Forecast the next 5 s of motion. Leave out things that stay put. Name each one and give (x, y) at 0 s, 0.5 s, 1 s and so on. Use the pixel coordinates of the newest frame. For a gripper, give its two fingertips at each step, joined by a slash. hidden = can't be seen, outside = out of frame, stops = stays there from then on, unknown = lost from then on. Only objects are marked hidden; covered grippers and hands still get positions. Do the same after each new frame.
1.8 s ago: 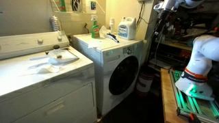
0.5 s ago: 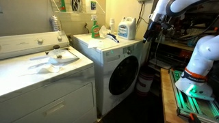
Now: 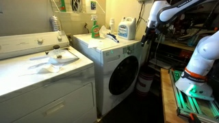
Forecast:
gripper: (147, 44)/(142, 47) (142, 46)/(138, 48) (138, 47)/(133, 49) (137, 47)/(132, 49) (135, 48)/(130, 51) (134, 49)/(129, 52) (133, 50)/(128, 53) (132, 52)/(129, 54) (132, 52)/(129, 54) stops

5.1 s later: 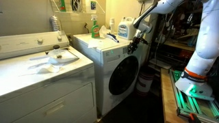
gripper: (132, 54)/(129, 52) (131, 54)/(130, 52) (134, 50)/(131, 48) (140, 50)/(136, 51) (142, 49)/(139, 51) (140, 49)/(139, 50) (140, 50)/(140, 50) (140, 50)/(140, 50) stops

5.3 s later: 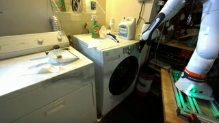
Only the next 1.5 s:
gripper: (140, 52)/(140, 52) (141, 51)/(140, 51) (142, 43)/(139, 45) (143, 37)/(140, 39)

